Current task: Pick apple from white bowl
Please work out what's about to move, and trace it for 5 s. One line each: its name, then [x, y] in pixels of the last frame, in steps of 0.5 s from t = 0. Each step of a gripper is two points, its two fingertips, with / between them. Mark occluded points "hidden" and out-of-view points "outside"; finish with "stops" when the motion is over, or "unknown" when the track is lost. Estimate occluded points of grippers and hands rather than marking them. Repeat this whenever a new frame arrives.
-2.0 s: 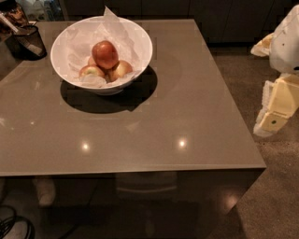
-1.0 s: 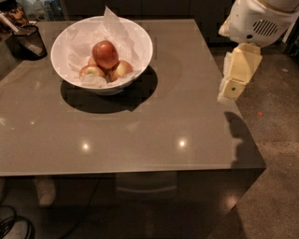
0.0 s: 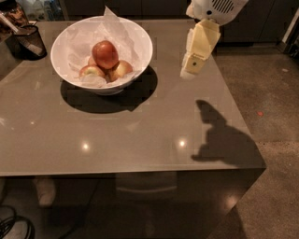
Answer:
robot gripper: [187, 76]/[188, 14] [167, 67]/[170, 6] [154, 62]/[157, 3] [135, 56]/[138, 3] [125, 51]/[126, 4] [116, 49]/[116, 8] [108, 41]/[108, 10] [106, 46]/[107, 14] [103, 51]/[105, 19] [101, 54]/[103, 23] [99, 58]/[101, 26]

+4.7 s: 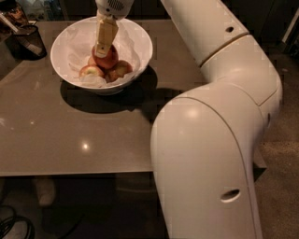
red apple: [105, 55] [105, 55] [105, 55] [105, 55] [105, 55] [105, 55] [105, 55] [105, 55] [106, 56] [104, 44] [97, 36]
robot gripper: [100, 56]/[102, 24] [99, 59]/[101, 27] [98, 63]/[100, 29] [99, 65]/[101, 31] [100, 67]/[103, 33] [102, 70]/[106, 35] [102, 70]/[107, 37] [102, 69]/[107, 41] [102, 68]/[107, 45] [99, 56]/[104, 34] [91, 50]/[97, 26]

